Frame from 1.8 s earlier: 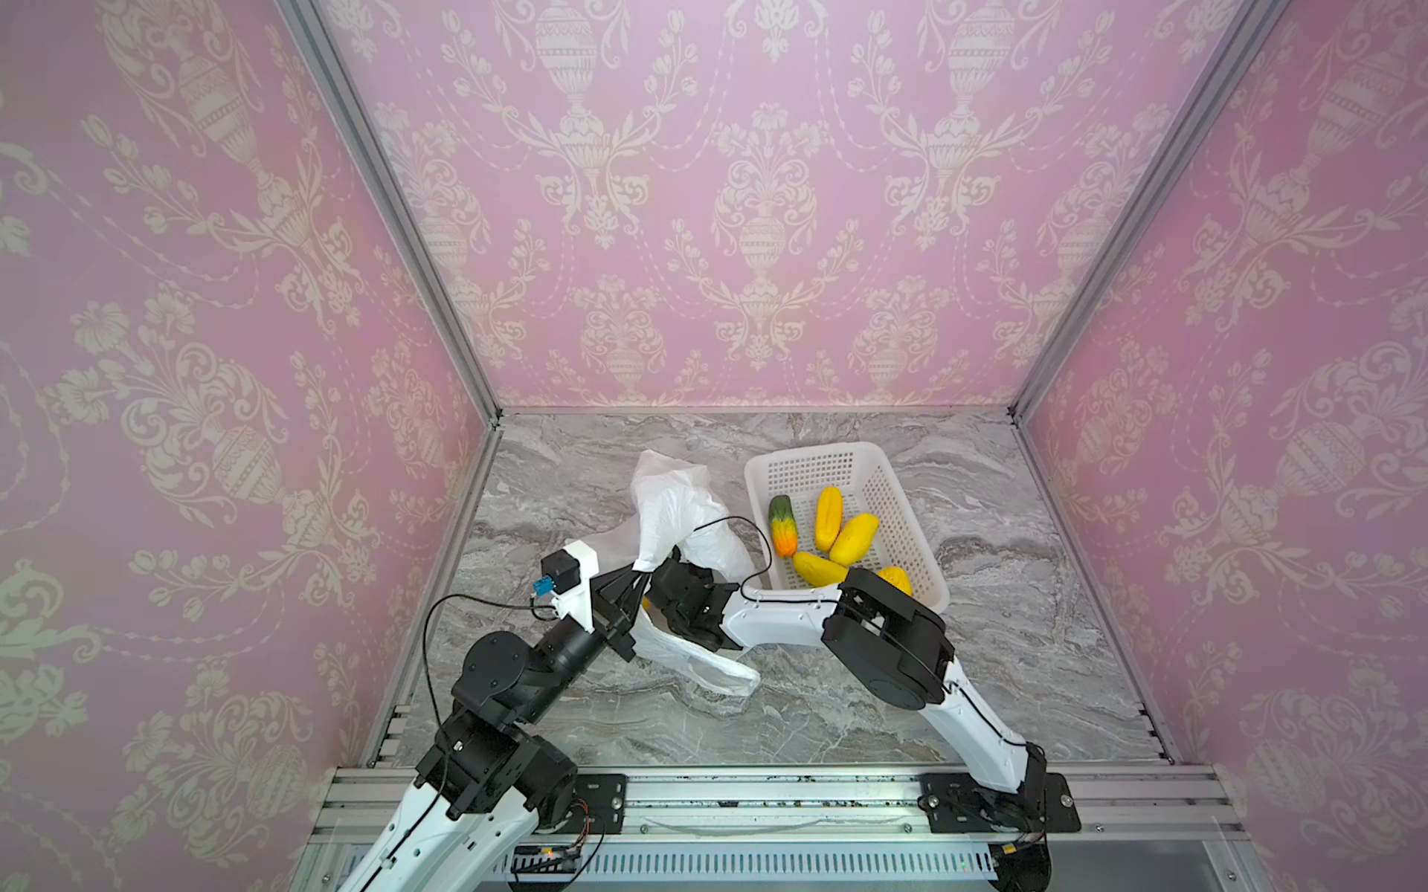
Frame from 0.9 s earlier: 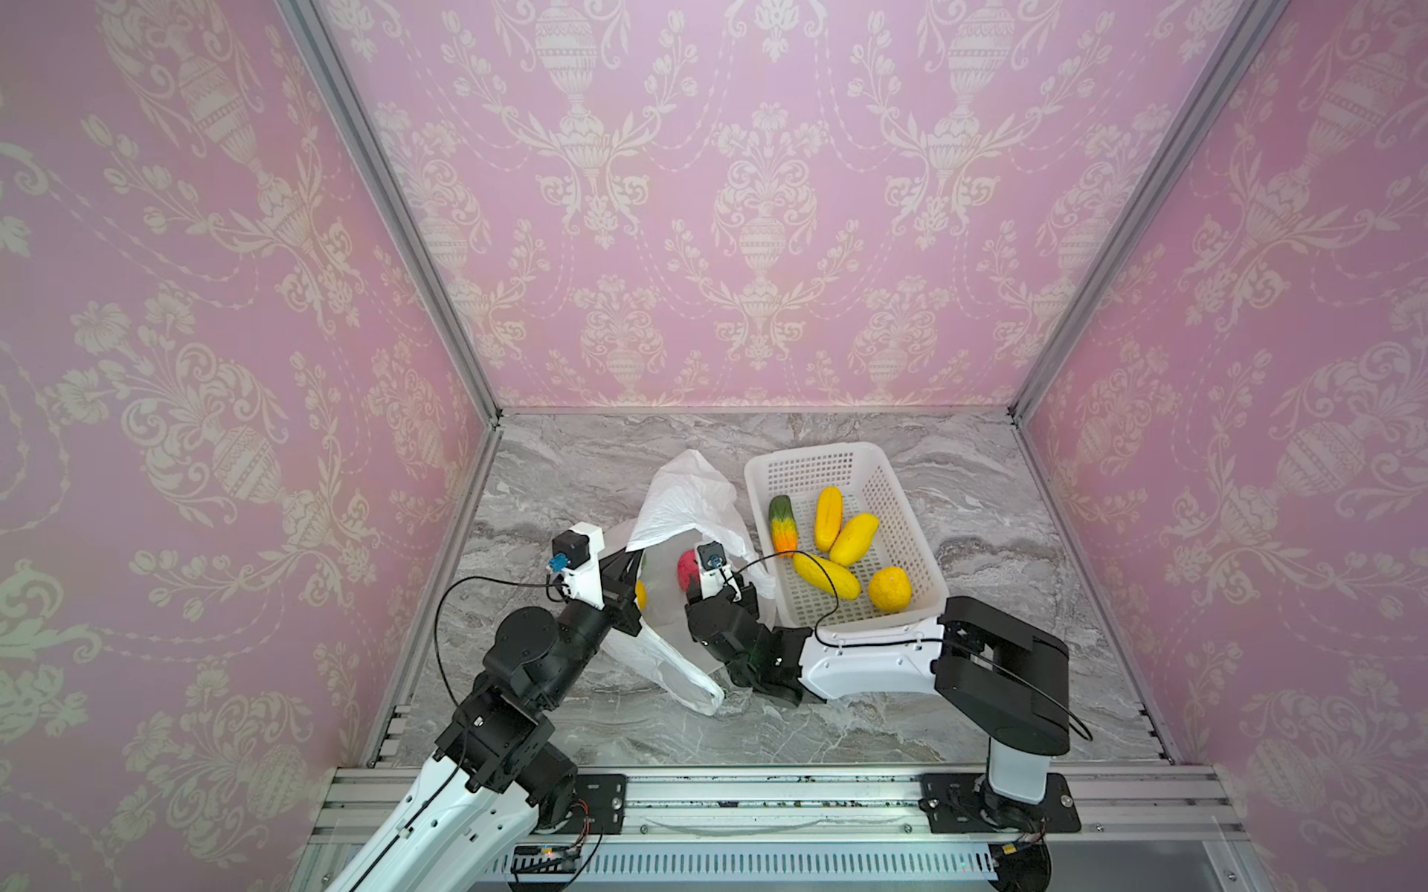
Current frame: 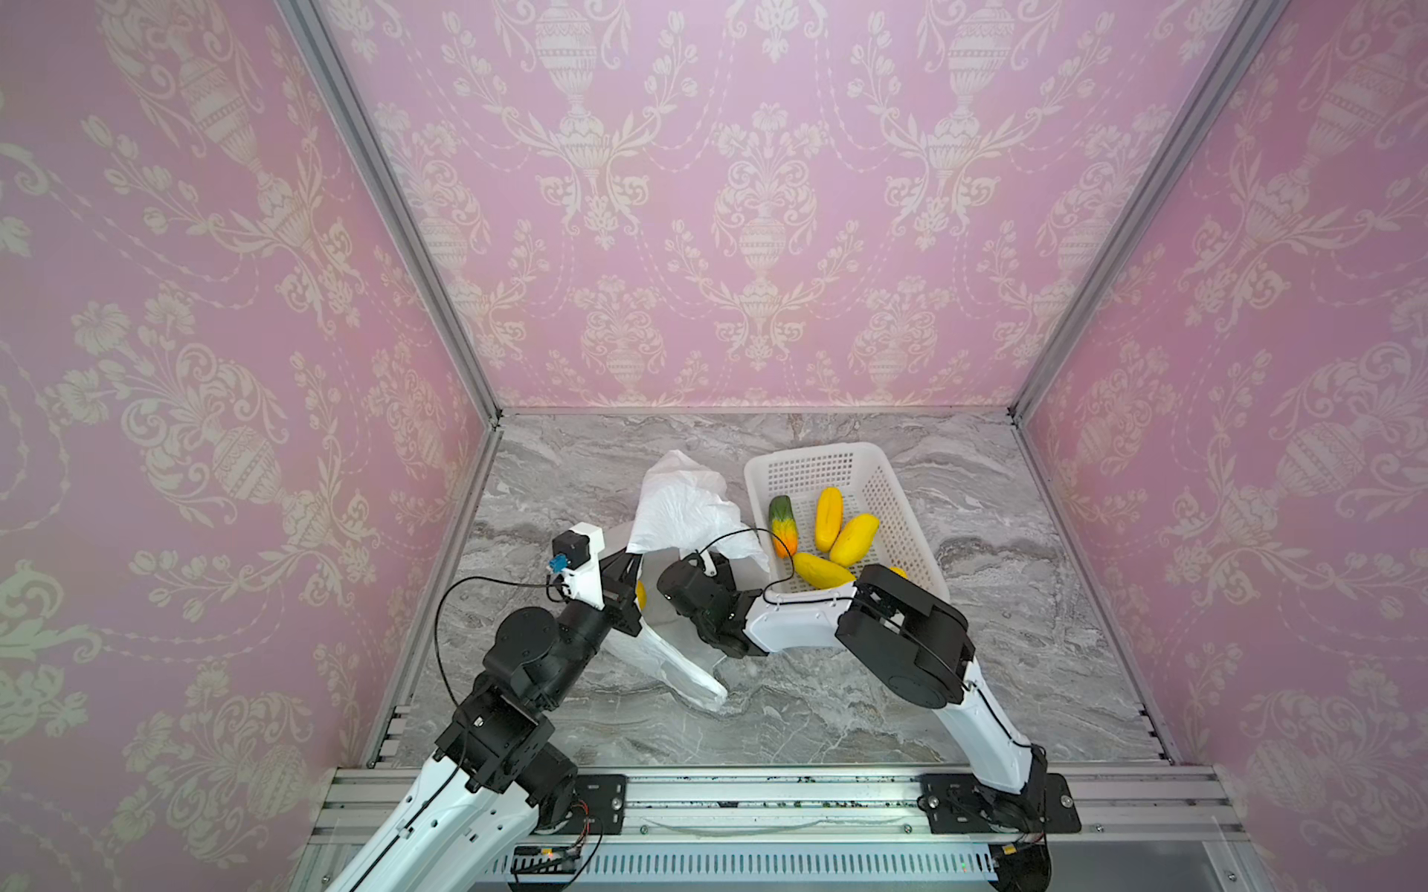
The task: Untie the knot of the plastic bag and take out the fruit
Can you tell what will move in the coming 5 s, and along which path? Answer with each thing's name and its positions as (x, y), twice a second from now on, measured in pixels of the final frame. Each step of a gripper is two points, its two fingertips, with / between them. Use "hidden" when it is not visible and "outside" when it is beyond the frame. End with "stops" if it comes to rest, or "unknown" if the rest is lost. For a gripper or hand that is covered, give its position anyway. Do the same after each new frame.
red apple: hidden (696, 578) (774, 562) (870, 533) hidden hidden (857, 575) stops
robot's left gripper: (642, 545)/(643, 545) (653, 543)/(654, 543) (652, 541)/(653, 542) (650, 537)/(652, 538) (651, 537)/(652, 537) (652, 537)/(653, 537) (654, 535)/(655, 535) (645, 530)/(647, 530) (595, 529)/(596, 529) stops
robot's right gripper: (677, 565)/(709, 555) (684, 576)/(715, 564) (756, 559)/(791, 549) (851, 532)/(882, 539) (833, 546)/(866, 554) (831, 535)/(882, 547) (782, 553)/(815, 542) (658, 638)/(669, 624) (575, 634)/(606, 606) (589, 610)/(631, 582) (604, 607)/(629, 591)

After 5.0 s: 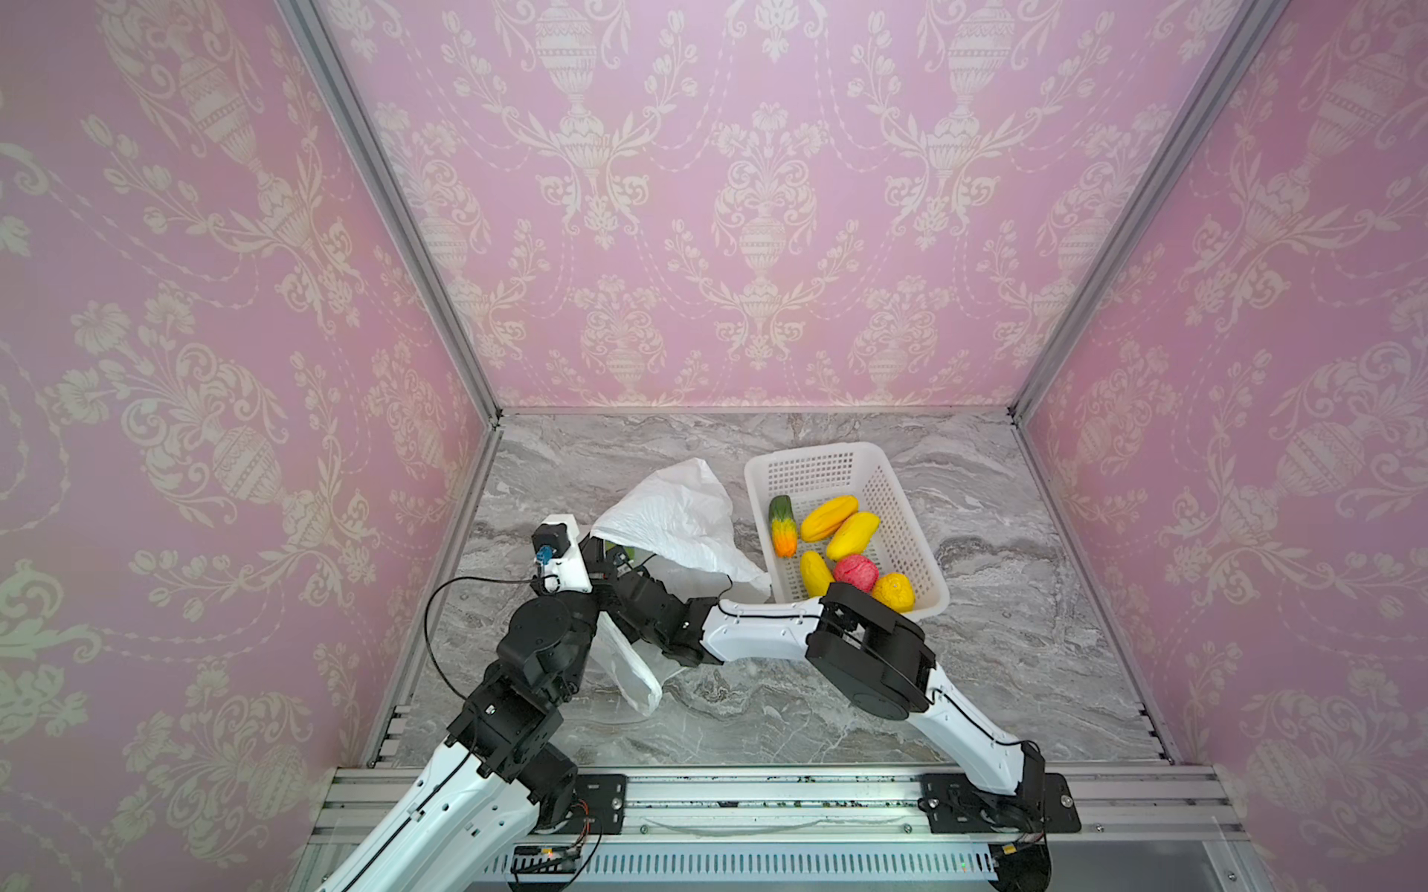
red apple: (857, 575) (857, 575) (857, 575) hidden hidden hidden hidden (884, 564) stops
yellow apple: hidden (665, 580) (707, 572) (801, 530) (811, 524) hidden (828, 549) stops
robot's left gripper: (600, 530)/(601, 530) (601, 529)/(602, 529) (603, 530)/(604, 530) (603, 530)/(604, 530) (603, 530)/(604, 530) (603, 530)/(604, 530) (604, 530)/(605, 530) (608, 530)/(609, 530) (611, 530)/(612, 530) (625, 532)/(627, 532) (655, 539)/(656, 540)
robot's right gripper: (604, 607)/(629, 591) (633, 594)/(659, 578) (689, 592)/(714, 575) (782, 543)/(810, 536) (797, 537)/(823, 539) (794, 546)/(838, 551) (780, 553)/(816, 541) (697, 642)/(713, 615) (648, 635)/(660, 618) (622, 601)/(648, 576) (592, 571)/(635, 544)

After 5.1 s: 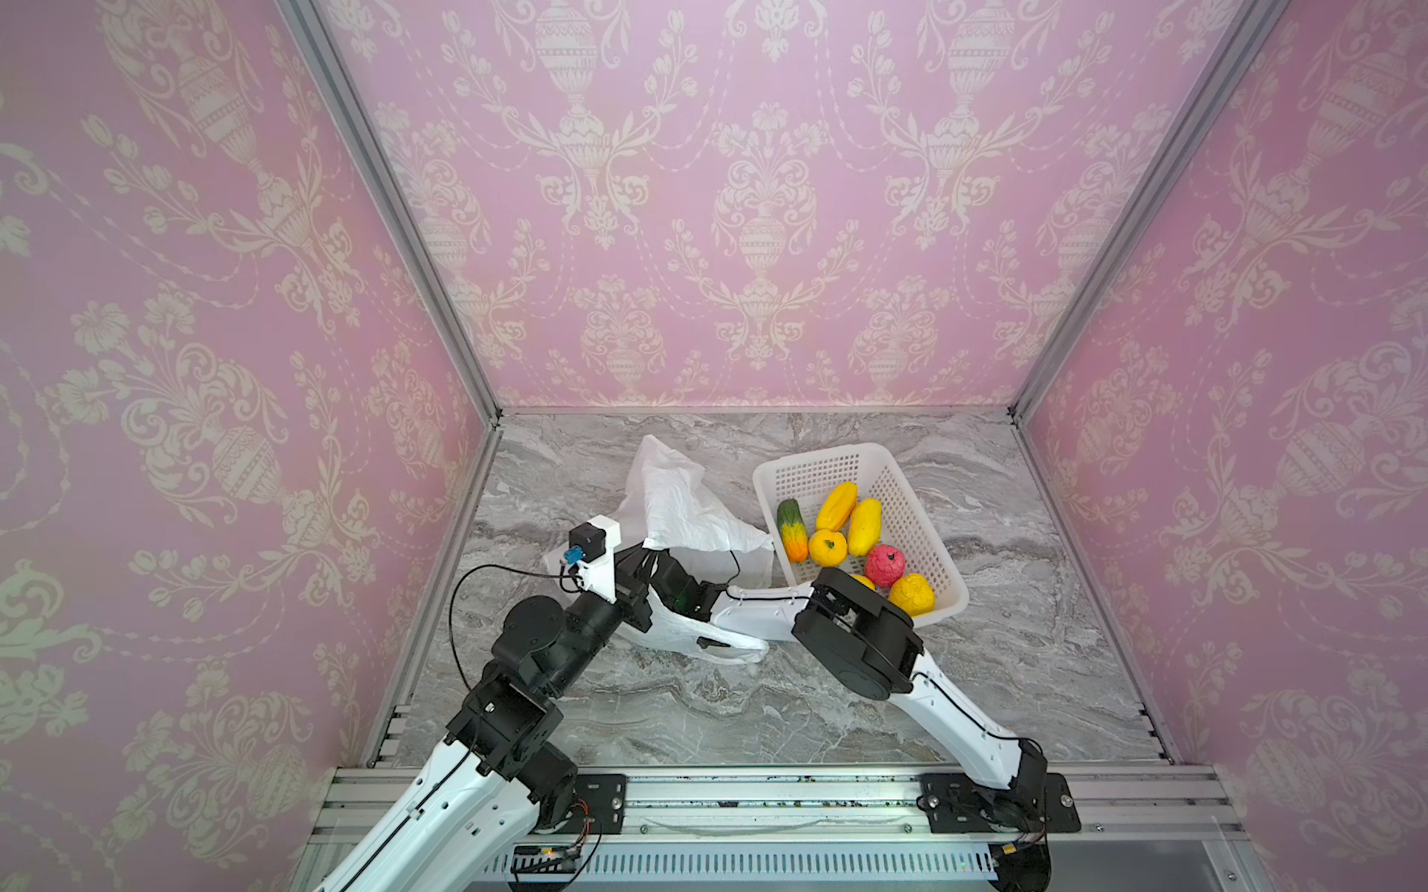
white plastic bag: (676, 553) (664, 554) (653, 553) (644, 534) (631, 515) (629, 504) stops
white plastic basket: (857, 540) (857, 540) (857, 540) (857, 540) (857, 540) (857, 540) (858, 541) (859, 542) (859, 542) (836, 538) (817, 537)
red apple: (884, 564) (884, 564) (884, 564) (884, 564) (884, 564) (884, 564) (885, 566) (886, 566) (886, 566) (864, 568) (846, 571)
yellow apple: (828, 549) (828, 549) (828, 549) (828, 549) (830, 549) (831, 549) (833, 553) (835, 555) (835, 555) (815, 553) (797, 551)
round green fruit: hidden hidden (679, 583) (739, 546) hidden hidden hidden (814, 497) (814, 497) (804, 494) (794, 491)
long yellow fruit: (837, 591) (837, 591) (837, 591) (837, 591) (837, 591) (837, 591) (837, 591) (837, 591) (837, 591) (813, 589) (792, 584)
round yellow-orange fruit: (910, 595) (910, 595) (910, 595) (910, 595) (910, 595) (910, 595) (910, 595) (910, 595) (910, 595) (882, 599) (857, 602)
robot's left gripper: (659, 540)/(660, 541) (645, 532)/(646, 532) (619, 525)/(620, 525) (620, 508)/(622, 508) (628, 500)/(629, 500) (642, 492)/(643, 492) (623, 495)/(678, 493) (576, 484)/(638, 474) (467, 571)/(528, 534) (478, 594)/(534, 563) (515, 565)/(569, 544)
robot's right gripper: (589, 569)/(632, 543) (624, 575)/(651, 559) (654, 604)/(682, 582) (747, 524)/(781, 514) (784, 488)/(814, 488) (788, 493)/(822, 495) (796, 481)/(847, 484) (907, 503)/(971, 519) (978, 534)/(1043, 559) (933, 551)/(988, 571) (903, 533)/(957, 538)

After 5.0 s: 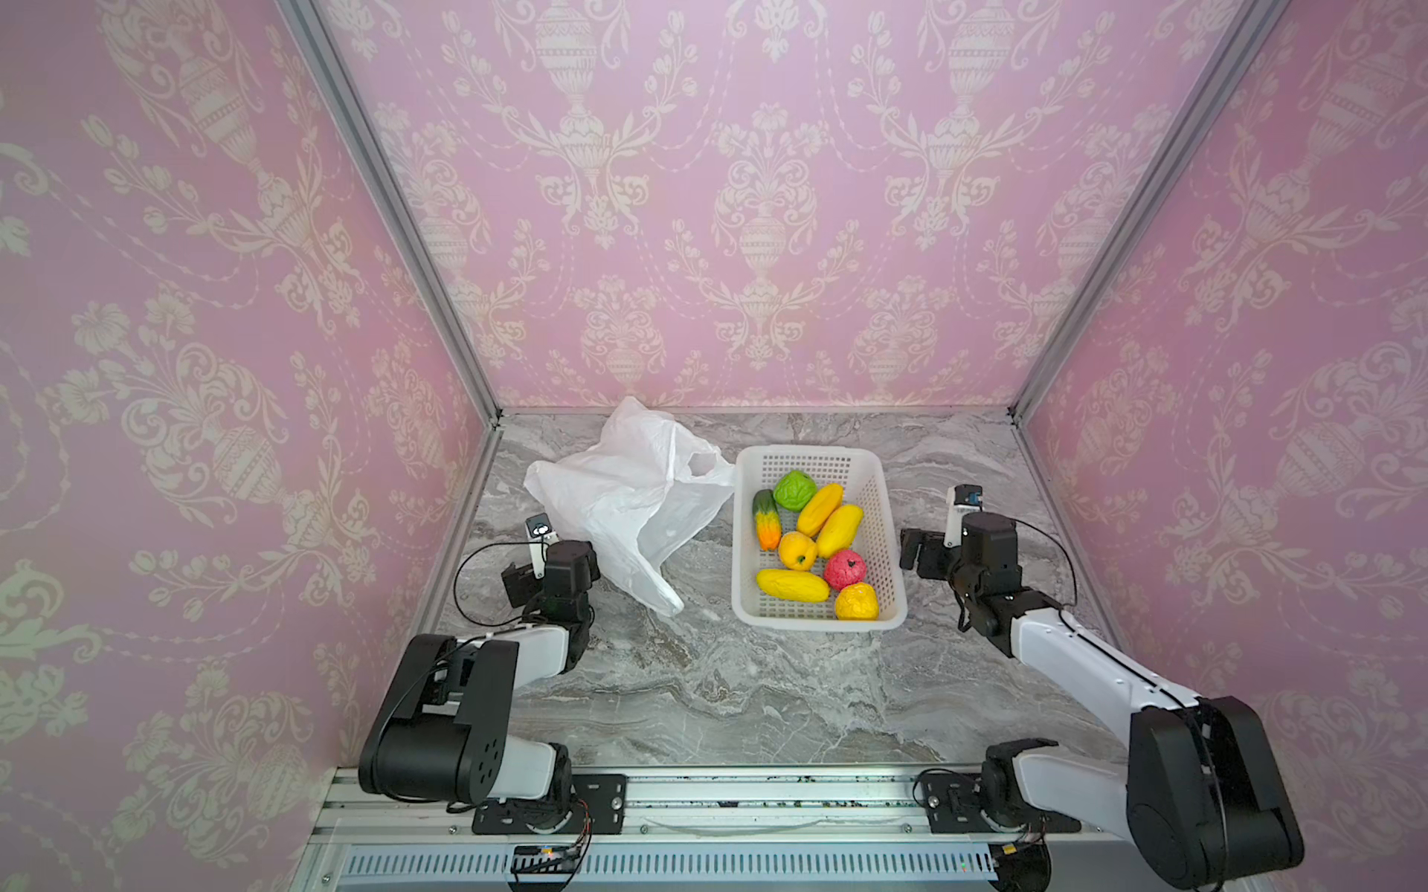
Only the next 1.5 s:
robot's left gripper: (515, 565)/(569, 544) (517, 547)/(573, 531) (538, 539)/(593, 531) (539, 538)/(594, 530)

